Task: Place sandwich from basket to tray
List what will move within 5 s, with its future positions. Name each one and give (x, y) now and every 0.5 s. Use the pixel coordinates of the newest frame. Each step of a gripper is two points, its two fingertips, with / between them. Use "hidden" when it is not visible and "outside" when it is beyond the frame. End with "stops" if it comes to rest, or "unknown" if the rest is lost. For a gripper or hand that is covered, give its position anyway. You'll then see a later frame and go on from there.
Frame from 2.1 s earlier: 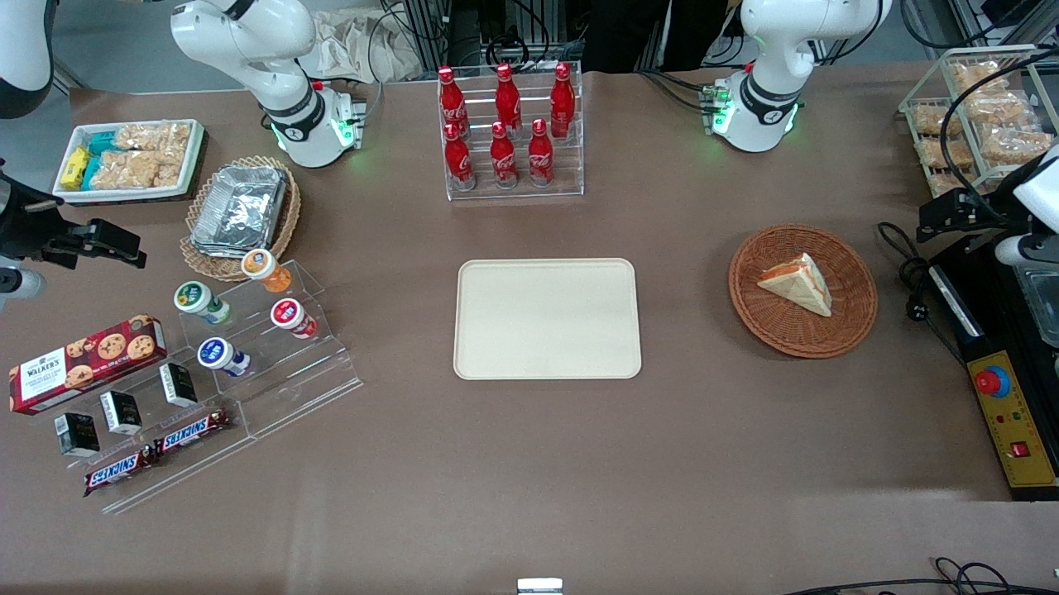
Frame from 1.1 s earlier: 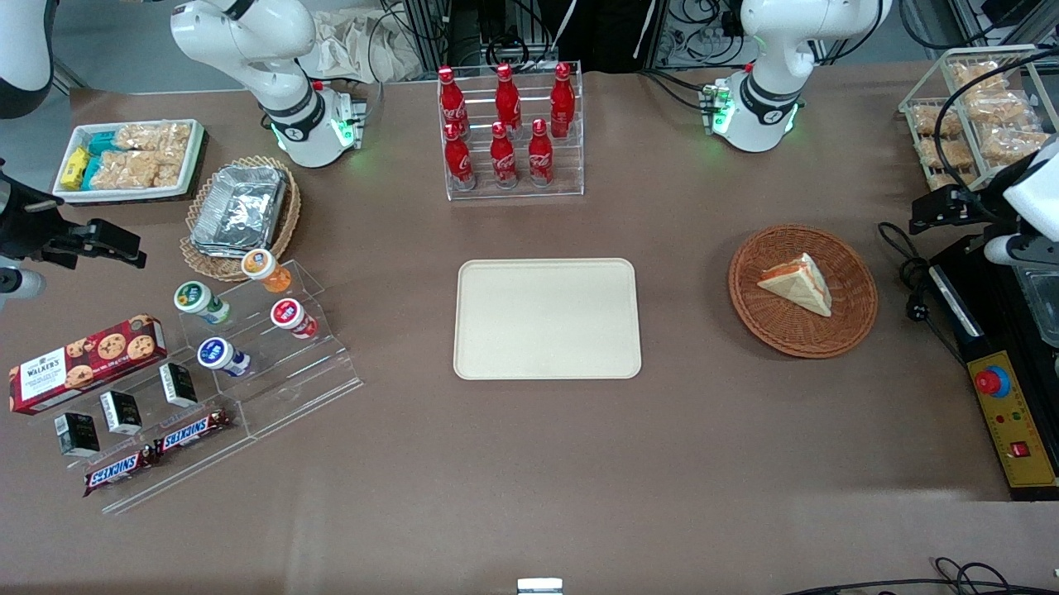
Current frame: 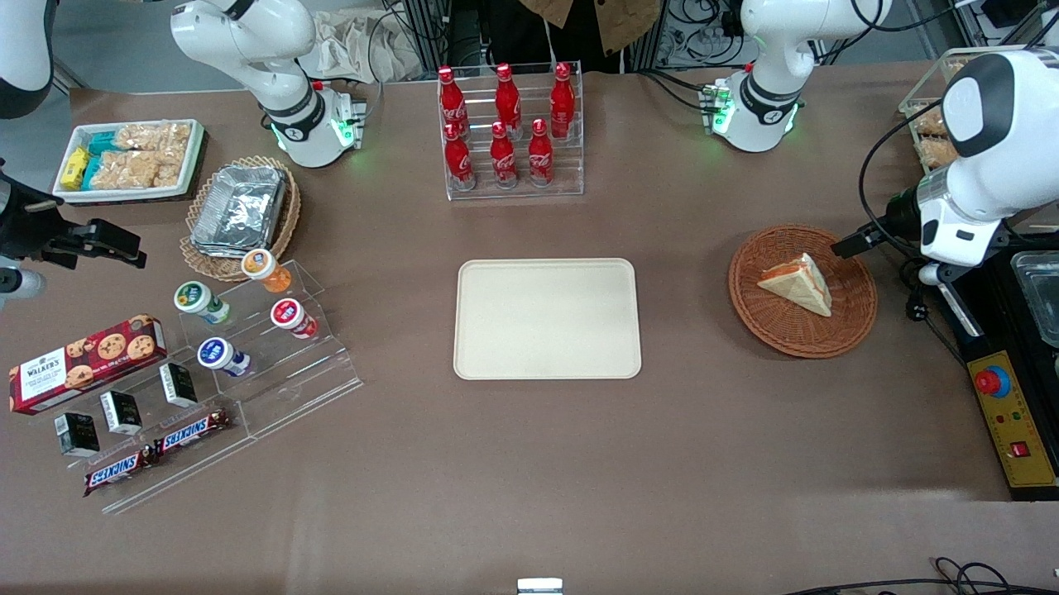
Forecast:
triangular sandwich: (798, 284) (798, 284) (798, 284) (798, 284) (798, 284) (798, 284) (807, 281) (851, 260) (824, 248) (751, 250) (673, 276)
gripper: (838, 251)/(878, 227) (827, 269)/(852, 237) (820, 285)/(835, 250) (800, 290)/(812, 255) (794, 297)/(806, 261) (789, 292)/(796, 271) (799, 283)/(803, 274) (842, 258)/(849, 248) (839, 240)/(850, 232) (745, 239)/(756, 235) (661, 276)/(672, 274)

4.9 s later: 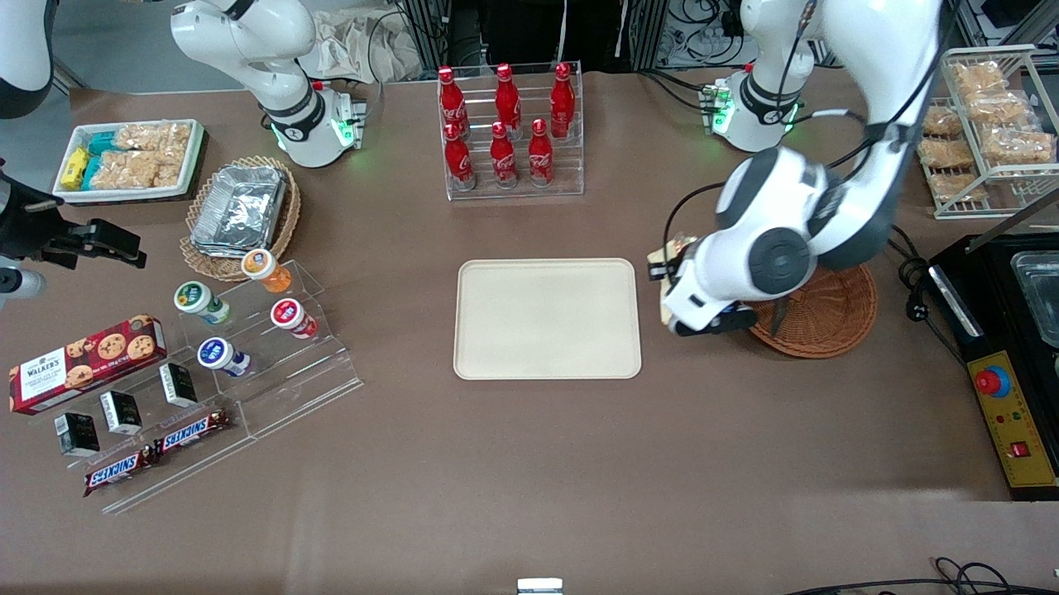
triangular sandwich: (673, 276) hidden hidden hidden hidden hidden hidden (611, 311) stops
gripper: (671, 269)/(682, 267) (635, 291)/(645, 289) (618, 298)/(629, 296) (605, 298)/(616, 297) (603, 299)/(622, 297) (596, 306)/(637, 300) (602, 303)/(649, 296) (652, 306)/(705, 297) (755, 311)/(816, 309) (855, 281)/(923, 288) (916, 252)/(990, 260)

